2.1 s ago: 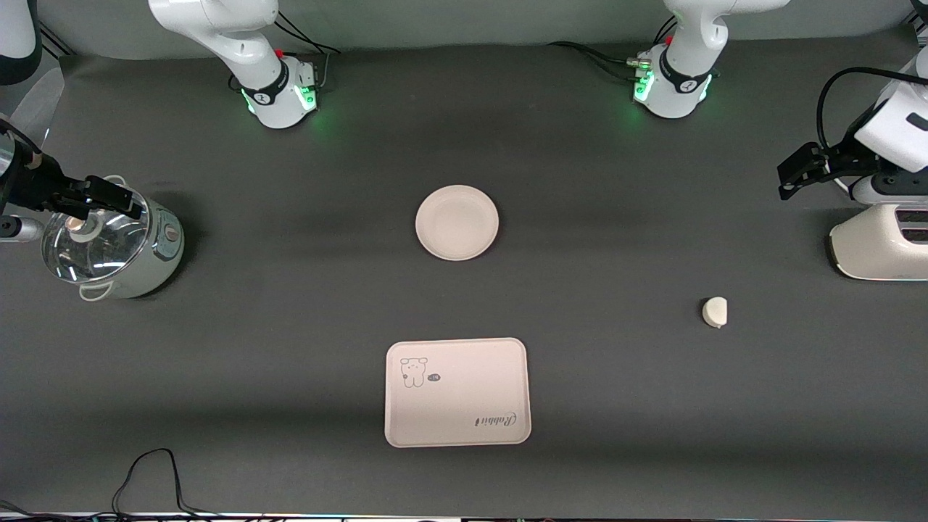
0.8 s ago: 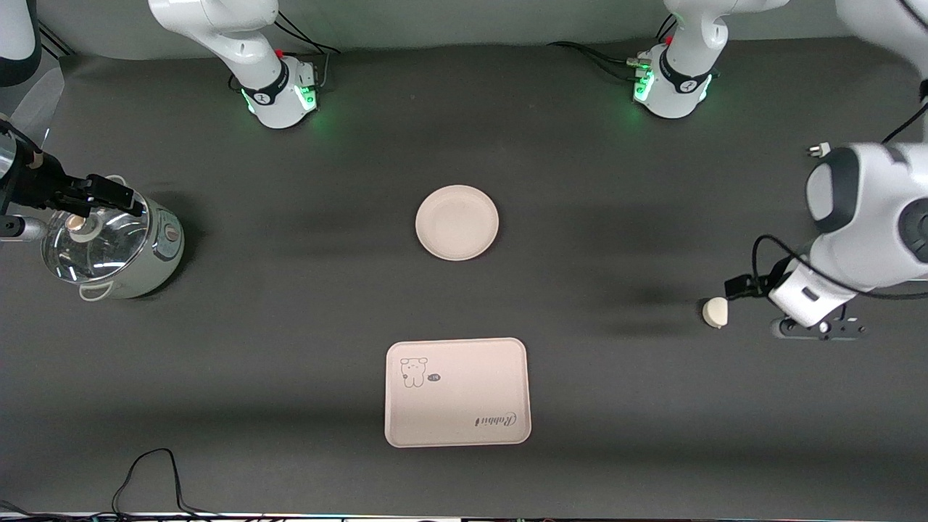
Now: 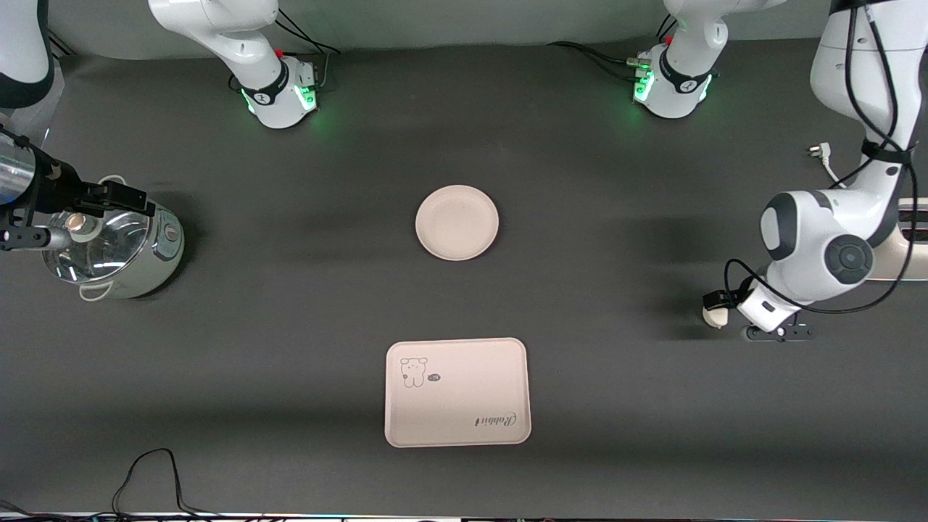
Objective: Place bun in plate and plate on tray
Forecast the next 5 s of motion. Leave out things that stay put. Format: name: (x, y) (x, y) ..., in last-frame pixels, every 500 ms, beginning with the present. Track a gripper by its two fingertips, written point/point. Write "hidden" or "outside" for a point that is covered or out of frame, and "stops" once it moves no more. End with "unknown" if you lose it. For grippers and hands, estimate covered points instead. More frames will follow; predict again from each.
white bun: (715, 312) (716, 314) (716, 315) (640, 275) (523, 226) hidden hidden (460, 229) hidden (460, 229) (460, 229)
robot's left gripper: (708, 307)/(748, 306) (703, 304)/(727, 304) (713, 308)/(717, 308) (646, 262)/(651, 263) (514, 213)/(517, 213) (463, 218)/(465, 217) (452, 218)/(461, 218) (437, 225)/(473, 222) (468, 262)/(513, 258) (603, 293)/(657, 287) (662, 289)/(715, 285)
robot's right gripper: (106, 212)/(153, 211) (112, 220)/(158, 220) (117, 224)/(162, 223) (124, 227)/(169, 227) (139, 235)/(182, 235) (166, 236)/(208, 235) (186, 213)/(225, 207) (238, 223)/(276, 214) (280, 221)/(315, 212) (340, 214)/(376, 210) (374, 214)/(409, 215)

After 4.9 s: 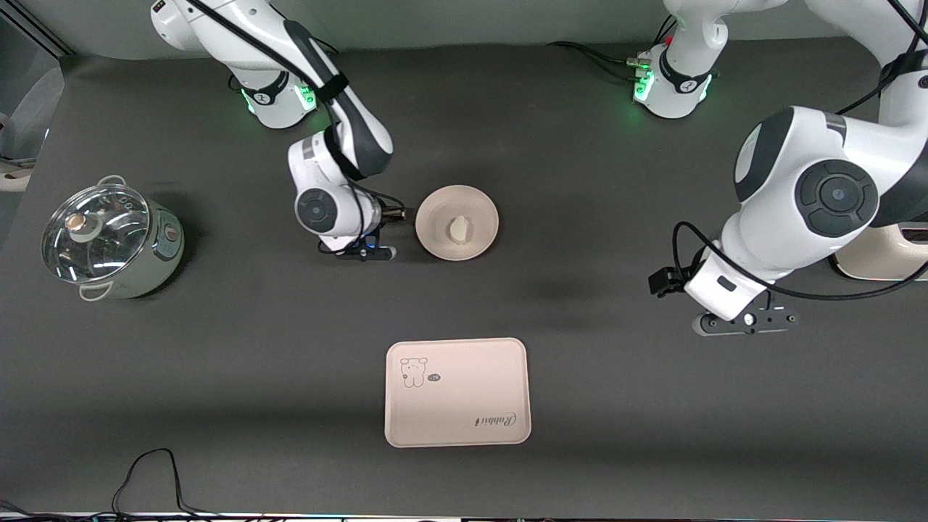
white bun: (460, 229) (460, 229) (460, 229) (462, 229) (462, 231) (451, 244) (440, 258) (437, 318) (443, 376) (446, 392) (449, 395)
round beige plate: (457, 222) (457, 222) (457, 222) (460, 223) (460, 225) (448, 236) (436, 249) (435, 307) (442, 364) (445, 383) (450, 384)
robot's left gripper: (660, 292)/(713, 289) (716, 266)/(773, 265) (744, 231)/(804, 234) (764, 231)/(823, 234) (775, 232)/(834, 233) (794, 233)/(854, 231) (796, 235)/(856, 234) (794, 240)/(853, 239) (795, 244)/(854, 242) stops
robot's right gripper: (371, 214)/(406, 215) (397, 213)/(429, 216) (407, 216)/(429, 220) (424, 214)/(426, 215) (425, 215)/(426, 215) (413, 220)/(415, 220) (393, 231)/(395, 232) (389, 278)/(391, 279) (400, 346)/(401, 347) (412, 358)/(414, 359) (415, 356)/(419, 358)

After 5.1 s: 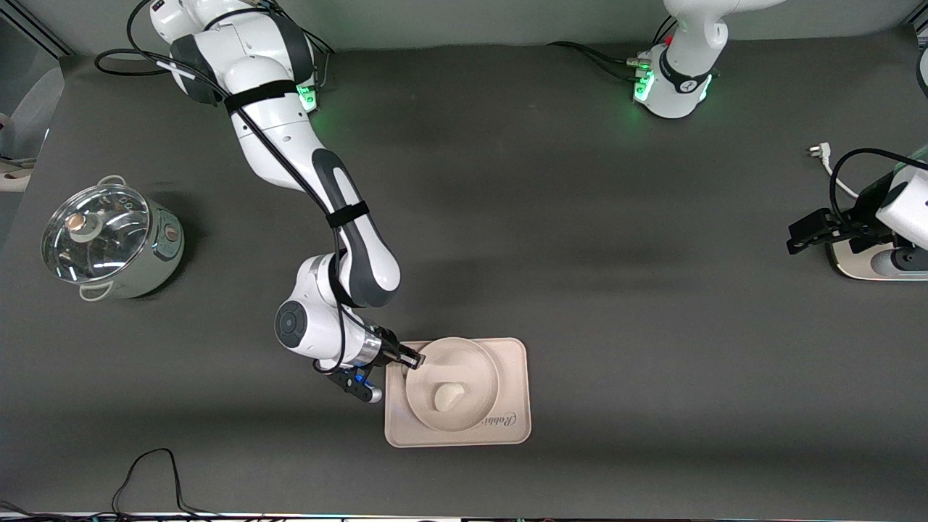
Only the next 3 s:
robot's right gripper: (413, 355)/(421, 359) (390, 355)/(419, 370) (331, 334)/(373, 339) (264, 272)/(310, 273) (223, 217)/(270, 215) (202, 220)/(248, 221) (164, 227)/(211, 229)

